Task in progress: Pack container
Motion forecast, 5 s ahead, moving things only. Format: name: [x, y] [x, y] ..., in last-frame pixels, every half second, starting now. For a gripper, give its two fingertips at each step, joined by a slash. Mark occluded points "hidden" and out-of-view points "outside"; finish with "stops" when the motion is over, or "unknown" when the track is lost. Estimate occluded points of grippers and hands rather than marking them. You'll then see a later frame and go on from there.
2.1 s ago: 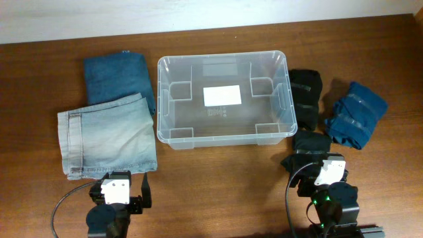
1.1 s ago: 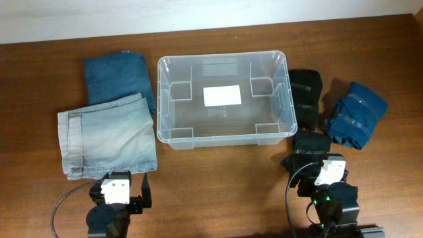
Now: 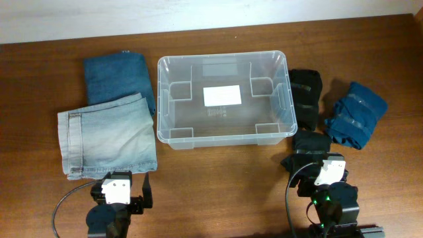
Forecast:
light blue folded jeans: [108, 139] [108, 139] [108, 139] [108, 139] [108, 139] [108, 139] [104, 135] [91, 122] [79, 110] [95, 99] [170, 92]
left gripper: [147, 173]/[108, 173] [140, 157]/[97, 154] [135, 124]/[94, 118] [98, 119]/[79, 102] [50, 171]/[67, 138] [62, 183]/[73, 153] [68, 168]/[81, 138] [64, 149]/[76, 121] [61, 130]/[70, 103] [85, 111]/[91, 88] [164, 93]/[164, 78]

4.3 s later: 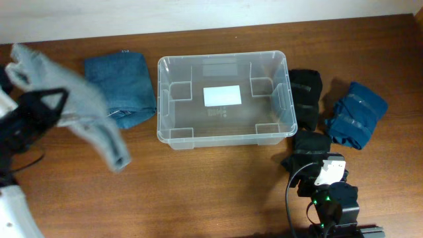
clear plastic bin: [227, 99] [227, 99] [227, 99] [227, 99] [227, 99] [210, 102] [191, 107] [187, 109] stops
light blue folded jeans: [70, 102] [145, 94] [220, 86] [251, 86] [242, 97] [219, 107] [201, 113] [198, 116] stops
dark blue folded jeans: [119, 90] [119, 90] [119, 90] [119, 90] [119, 90] [118, 90] [115, 89] [110, 88] stops
left gripper: [58, 118]/[67, 92] [137, 99]/[140, 81] [216, 80]/[213, 71] [250, 79]/[245, 73] [236, 93]/[233, 78] [185, 99]/[179, 79] [127, 102]/[123, 82] [83, 110]/[93, 90] [74, 116]/[87, 97] [79, 113]/[88, 93] [84, 107]/[88, 98]

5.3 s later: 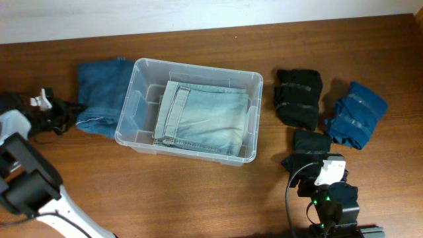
dark blue folded jeans: [108, 98] [136, 91] [167, 84] [189, 97] [192, 109] [170, 111] [165, 114] [165, 116] [165, 118] stops
left gripper: [85, 110]/[87, 106] [119, 95]/[123, 89] [157, 81]/[161, 73] [183, 93]/[184, 86] [189, 106]/[186, 98] [155, 103]/[149, 91] [132, 100]/[120, 80] [159, 108]/[155, 98] [165, 120]/[161, 115] [160, 133]/[153, 131] [159, 117]/[154, 106]

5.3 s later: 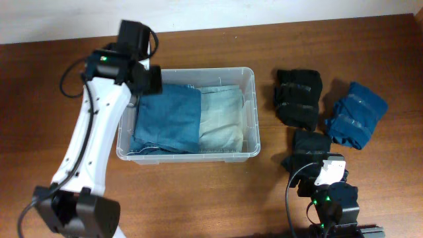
blue taped clothing bundle: [356, 116] [356, 116] [356, 116] [356, 116] [356, 116] [356, 116] [356, 116] [355, 116] [335, 110] [281, 92] [236, 88]
left gripper: [159, 91]/[158, 67] [164, 84]/[163, 61] [157, 81]/[155, 56] [125, 97]/[117, 63] [114, 103]/[104, 66] stops
right gripper: [293, 159]/[331, 157] [293, 159]/[331, 157] [293, 159]/[331, 157] [281, 157]/[317, 150] [287, 141]/[315, 125] [300, 106]/[318, 84] [351, 99]/[350, 75] [379, 118]/[370, 98] [347, 110]/[346, 102] [293, 96]/[292, 87] [245, 87]/[245, 79]

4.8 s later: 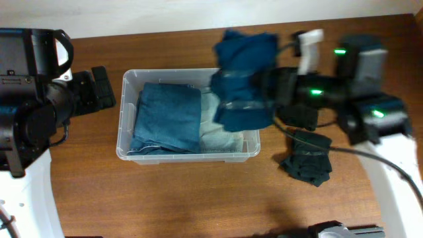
blue taped clothing bundle: [245, 81] [218, 103] [223, 114] stops
large black taped clothing bundle: [299, 99] [299, 99] [299, 99] [299, 99] [298, 101] [296, 105] [300, 104] [250, 92] [190, 99] [197, 112] [202, 120]
right gripper: [256, 86]/[256, 77] [223, 90]/[223, 82] [233, 97]/[235, 79] [319, 103]/[302, 83] [342, 105]/[323, 87] [322, 104]/[313, 92] [307, 96]/[307, 89] [257, 104]/[257, 96] [201, 98]/[201, 89] [232, 101]/[232, 86] [289, 122]/[277, 98]

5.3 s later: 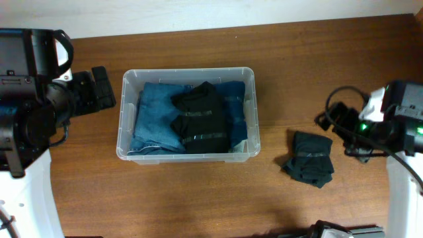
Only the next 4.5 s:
small black taped clothing bundle: [310, 159] [309, 159] [298, 159] [248, 143] [197, 127] [157, 114] stops
right gripper: [345, 151]/[317, 121] [325, 183]/[312, 158] [307, 175]/[306, 167] [255, 156]/[255, 147] [204, 137]/[203, 128] [165, 123]/[164, 112] [176, 127]/[173, 106] [187, 132]/[182, 100] [225, 152]/[214, 120] [262, 172]/[245, 139]

